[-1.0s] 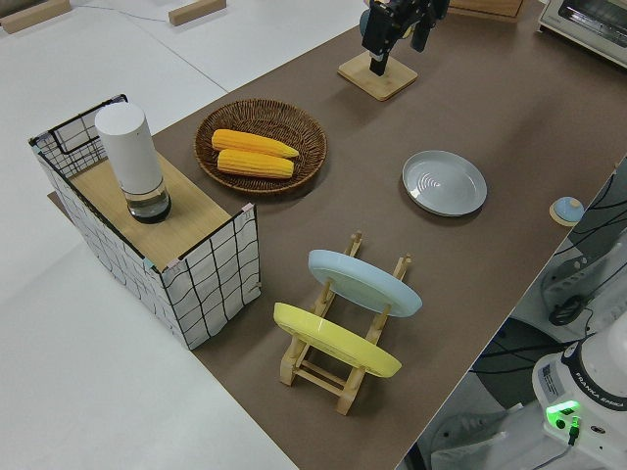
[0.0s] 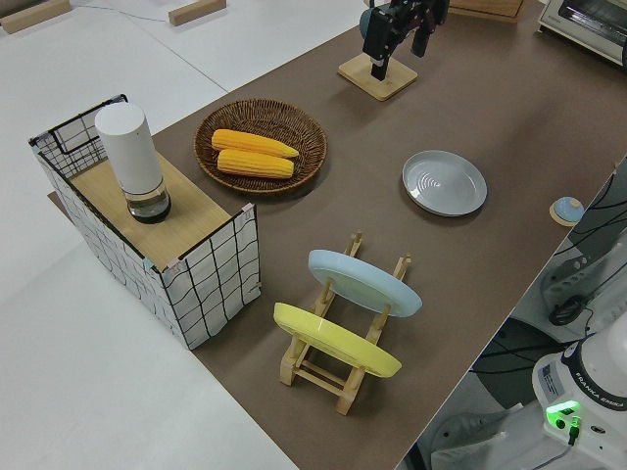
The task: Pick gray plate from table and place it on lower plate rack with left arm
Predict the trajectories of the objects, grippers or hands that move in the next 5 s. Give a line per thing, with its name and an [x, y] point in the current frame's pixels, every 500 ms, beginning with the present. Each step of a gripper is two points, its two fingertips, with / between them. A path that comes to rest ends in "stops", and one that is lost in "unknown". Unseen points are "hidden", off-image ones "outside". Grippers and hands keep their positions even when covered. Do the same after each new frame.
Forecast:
gray plate: [445, 183] [445, 183] [445, 183] [445, 183] [445, 183] [445, 183] [445, 183] [445, 183] [440, 168] [435, 153] [449, 109]
black robot gripper: [378, 77]/[417, 54] [390, 101]/[426, 77] [402, 124]/[434, 99] [414, 149]/[442, 123] [415, 193]/[441, 167] [413, 204]/[437, 179] [410, 214]/[434, 191] [417, 208]/[422, 202] [416, 187]/[420, 183] [414, 166]/[418, 161] [427, 121]/[431, 116]

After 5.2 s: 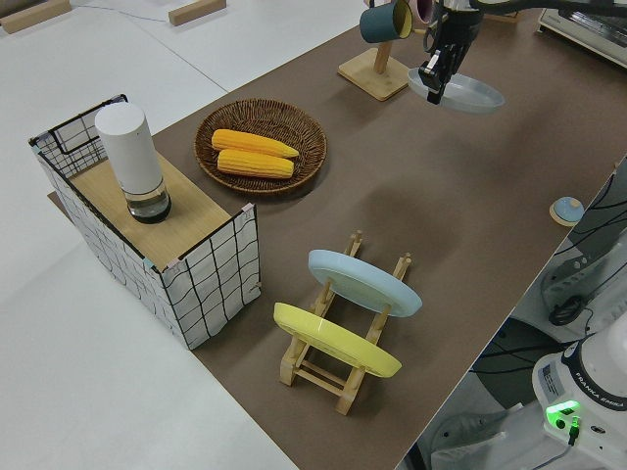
gray plate: [456, 91] [428, 131] [412, 157] [402, 174] [392, 192] [389, 211] [386, 230] [386, 235] stops
black robot gripper: [433, 102]/[437, 97] [409, 125]/[412, 122] [396, 140]/[399, 139] [388, 151]/[391, 152] [381, 163]/[384, 164] [378, 184]/[381, 186] [375, 205]/[378, 207] [372, 202]/[379, 211] [369, 199]/[380, 214] [377, 164]/[396, 173] [386, 125]/[412, 122]

